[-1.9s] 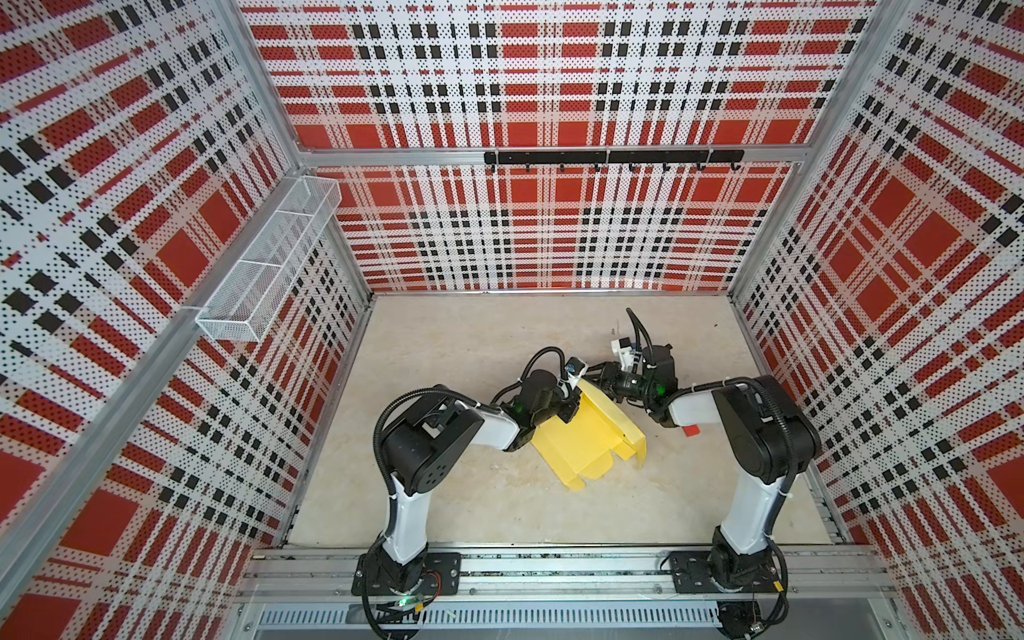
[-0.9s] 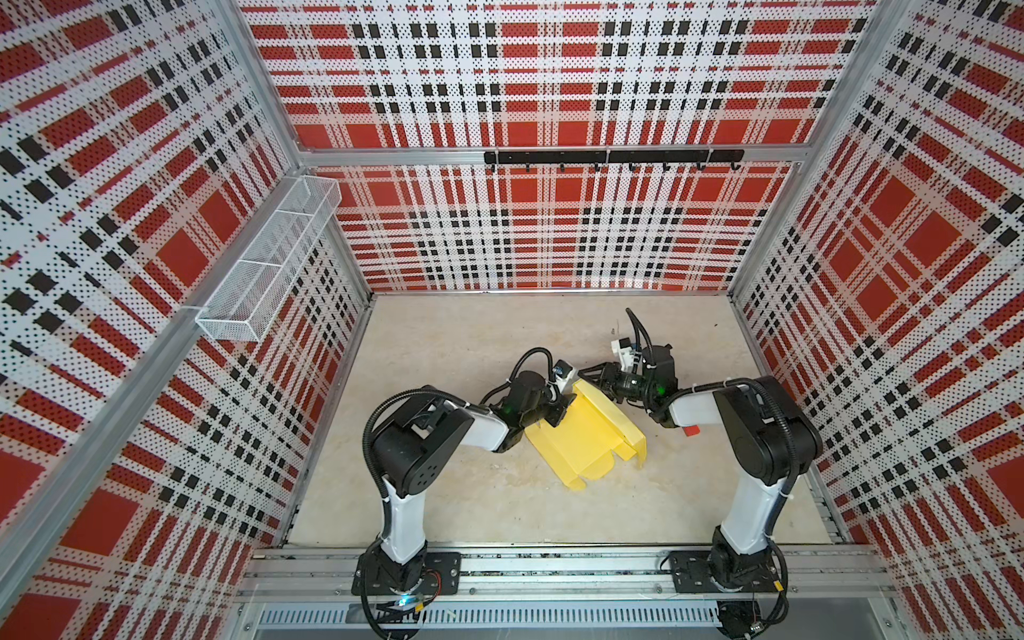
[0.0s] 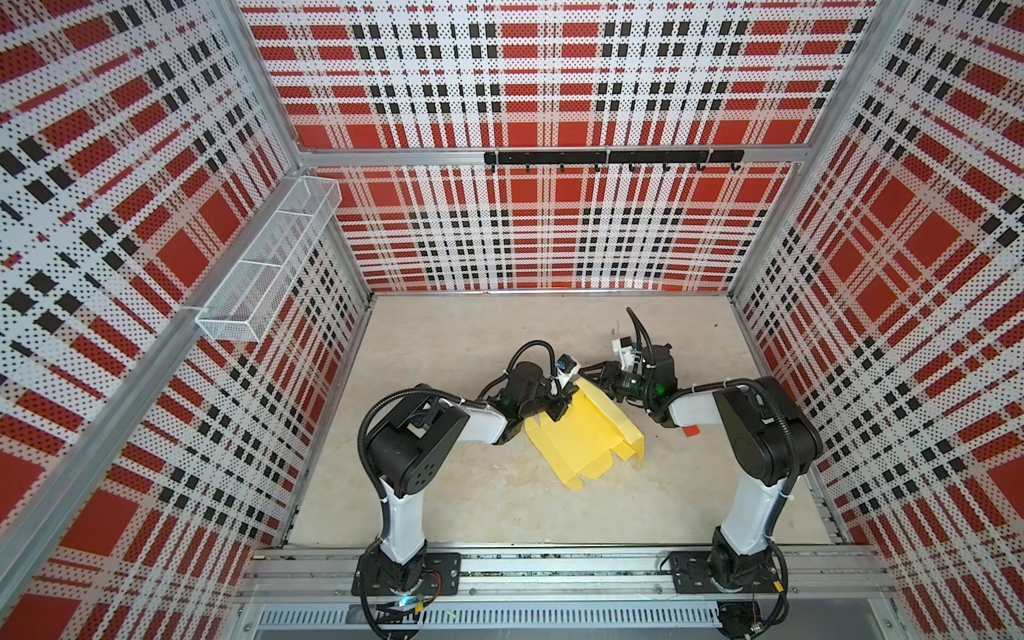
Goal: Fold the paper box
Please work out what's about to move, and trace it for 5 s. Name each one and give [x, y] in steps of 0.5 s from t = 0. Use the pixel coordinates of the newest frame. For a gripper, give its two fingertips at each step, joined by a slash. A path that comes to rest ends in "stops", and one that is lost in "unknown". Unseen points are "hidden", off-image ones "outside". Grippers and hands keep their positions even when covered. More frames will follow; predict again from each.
yellow paper box: [584, 434] [584, 435] [584, 435] [584, 435] [584, 435] [584, 435] [584, 435] [585, 434] [590, 428] [601, 424] [615, 423]
robot's left gripper: [576, 386]/[577, 387] [575, 382]/[584, 392] [565, 380]/[577, 394] [526, 370]/[542, 381] [506, 372]/[535, 388] [487, 369]/[520, 383] [484, 368]/[517, 381] [478, 365]/[511, 377] [469, 361]/[503, 371] stops
robot's right gripper: [578, 373]/[583, 378] [579, 374]/[585, 382] [595, 368]/[608, 379] [595, 375]/[621, 382] [590, 379]/[620, 380] [589, 389]/[621, 385] [586, 402]/[618, 393] [592, 408]/[622, 395] [607, 400]/[637, 387] [623, 396]/[643, 389] [635, 402]/[652, 397]

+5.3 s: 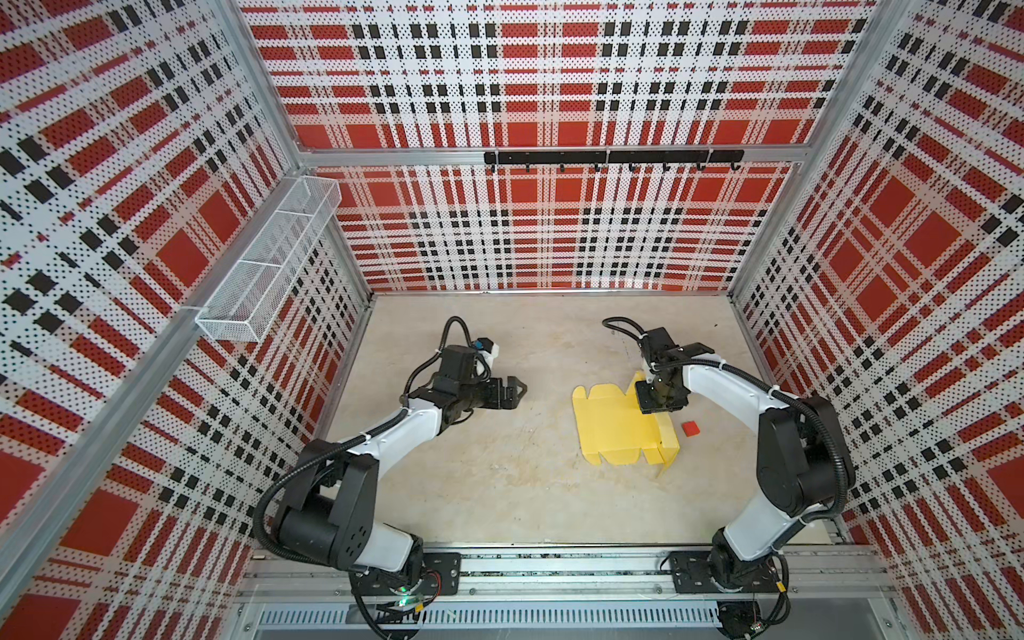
yellow paper box: [626, 424] [632, 421] [630, 417] [629, 416] [625, 412] [618, 405] [611, 398] [576, 394] [537, 371] stops
robot's left gripper: [496, 387]/[526, 389] [562, 397]/[586, 397] [582, 410]/[601, 407] [589, 412]/[595, 411] [591, 412]/[592, 412] [587, 402]/[588, 402] [579, 372]/[580, 372] [568, 352]/[570, 356] [566, 345]/[569, 352] [529, 331]/[542, 346] [466, 342]/[490, 347]
robot's right gripper: [645, 408]/[662, 406] [649, 407]/[665, 408] [648, 403]/[663, 405] [645, 401]/[663, 404] [642, 396]/[669, 401] [653, 380]/[685, 386] [658, 377]/[690, 384] [651, 386]/[679, 393] [645, 387]/[668, 394] [613, 390]/[631, 395] [577, 380]/[591, 382]

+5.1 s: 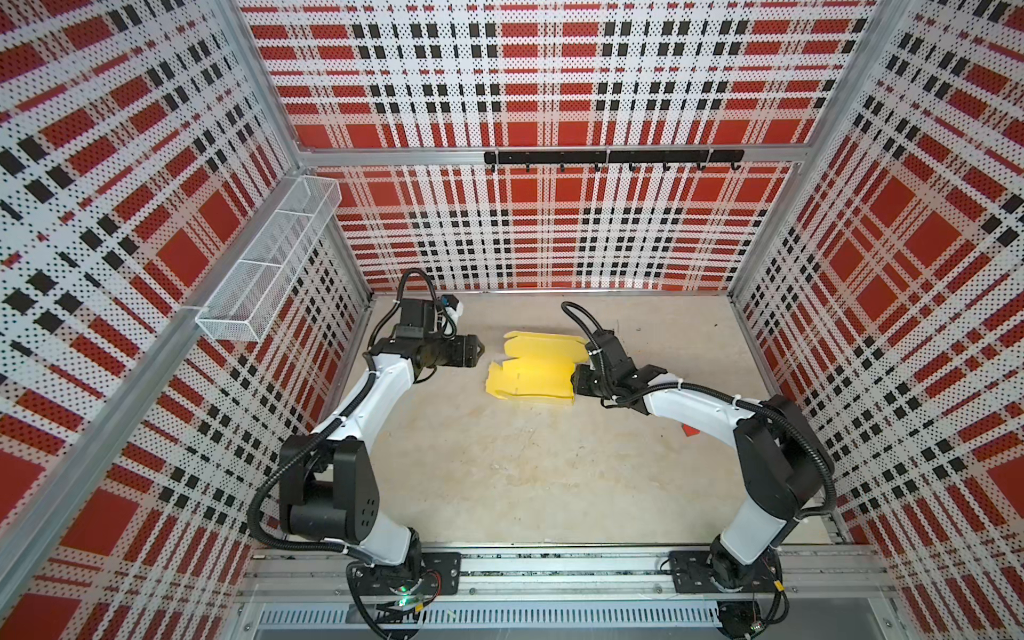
yellow paper box: [536, 368] [531, 368] [530, 365] [531, 366] [533, 367] [539, 368] [550, 378] [558, 383] [565, 387] stops
robot's left gripper: [459, 348]/[484, 350] [453, 346]/[481, 342] [450, 349]/[482, 344] [450, 349]/[482, 343] [449, 348]/[481, 343] [451, 353]/[482, 346] [487, 363]/[500, 361] [514, 377]/[514, 377] [532, 372]/[532, 372] [534, 381]/[534, 381] [546, 386]/[546, 386]
robot's right gripper: [574, 377]/[587, 379] [575, 380]/[589, 381] [572, 374]/[584, 375] [566, 377]/[577, 378] [567, 378]/[575, 379] [576, 380]/[579, 380] [600, 395]/[602, 395] [606, 400]/[609, 401] stops

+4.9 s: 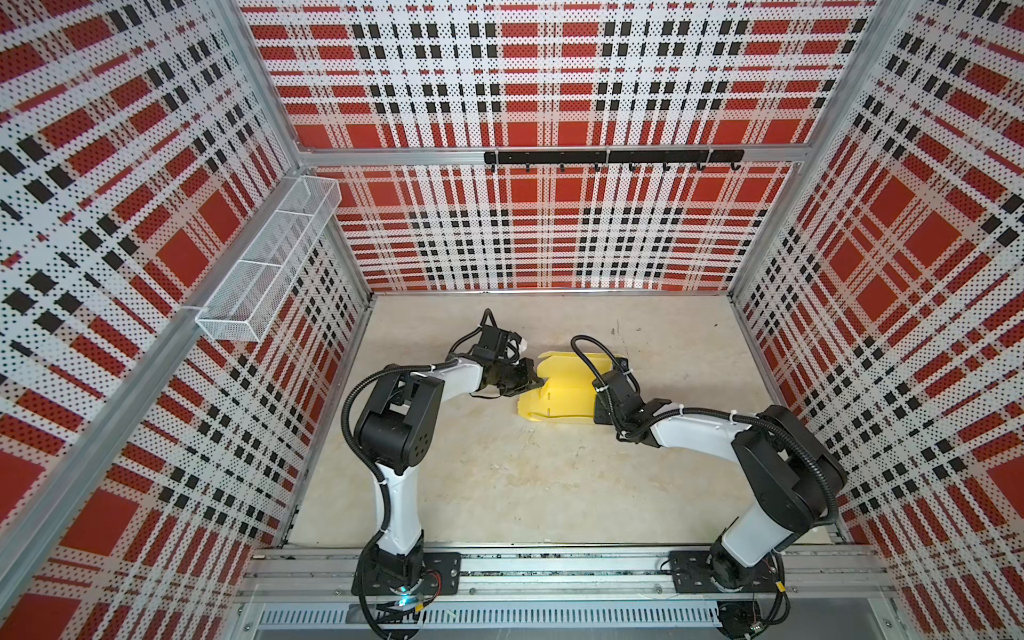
yellow paper box: [566, 387] [566, 386] [566, 384] [568, 385] [574, 384] [583, 381] stops
robot's left gripper: [544, 383]/[544, 383] [553, 391]/[553, 391] [555, 395]/[555, 395] [556, 394]/[556, 394] [550, 377]/[550, 377] [547, 400]/[547, 400] [550, 416]/[550, 416] [546, 412]/[546, 412] [545, 407]/[545, 407] [553, 407]/[553, 407] [558, 409]/[558, 409]

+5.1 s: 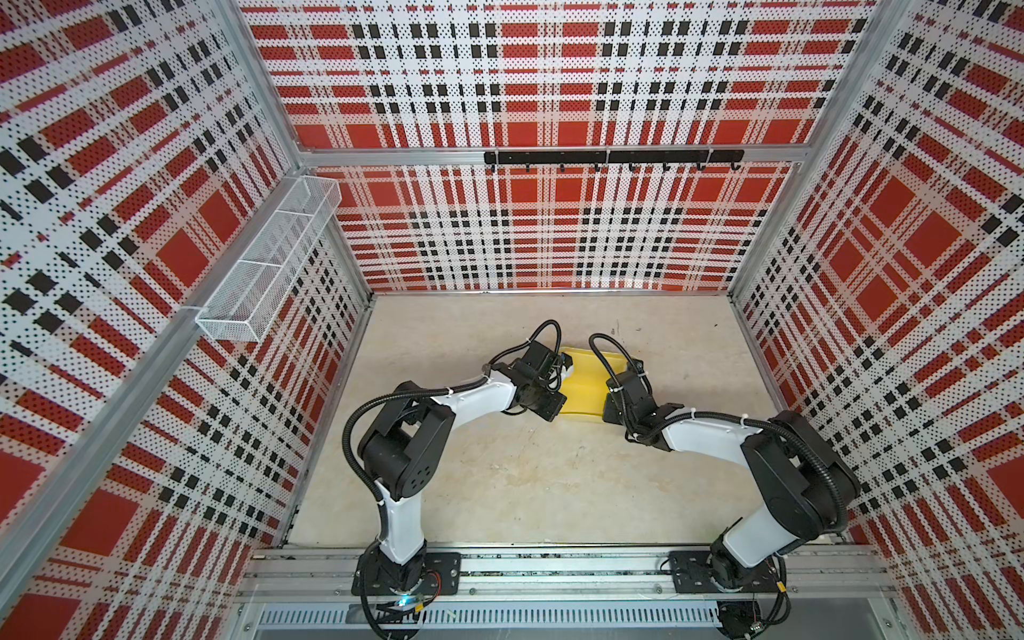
yellow paper box: [587, 384] [586, 379] [582, 367] [576, 357] stops
robot's left gripper: [557, 406]/[557, 406] [532, 369]/[543, 372] [503, 360]/[517, 359] [510, 351]/[518, 349] [513, 349]/[519, 347] [521, 353]/[527, 352] [528, 361]/[533, 360] [530, 366]/[535, 364] [529, 363]/[537, 361] [533, 374]/[543, 372] [529, 377]/[538, 375]
robot's right gripper: [615, 402]/[618, 402] [621, 401]/[623, 401] [620, 387]/[622, 387] [606, 370]/[608, 370] [600, 371]/[601, 371] stops

